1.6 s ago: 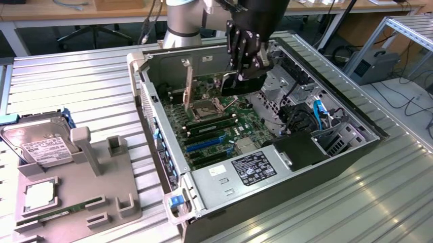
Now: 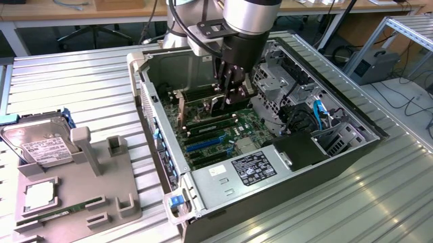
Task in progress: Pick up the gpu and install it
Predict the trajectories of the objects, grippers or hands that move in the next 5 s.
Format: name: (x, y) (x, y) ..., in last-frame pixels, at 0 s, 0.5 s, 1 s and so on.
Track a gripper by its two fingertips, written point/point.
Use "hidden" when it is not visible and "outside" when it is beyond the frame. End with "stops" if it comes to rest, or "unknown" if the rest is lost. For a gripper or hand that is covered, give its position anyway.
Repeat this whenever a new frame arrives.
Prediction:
graphics card with metal bracket: (218, 105) (217, 107) (217, 108) (217, 109) (216, 112) (215, 115) (214, 118) (214, 119) (214, 121) stops
black two-finger gripper: (228, 105)/(226, 100) (228, 107)/(226, 101) (227, 108)/(225, 103) (227, 109)/(225, 104) (226, 112)/(224, 107) (225, 116)/(223, 111) (224, 119)/(222, 113) (223, 120)/(221, 115) (223, 121)/(221, 116) stops

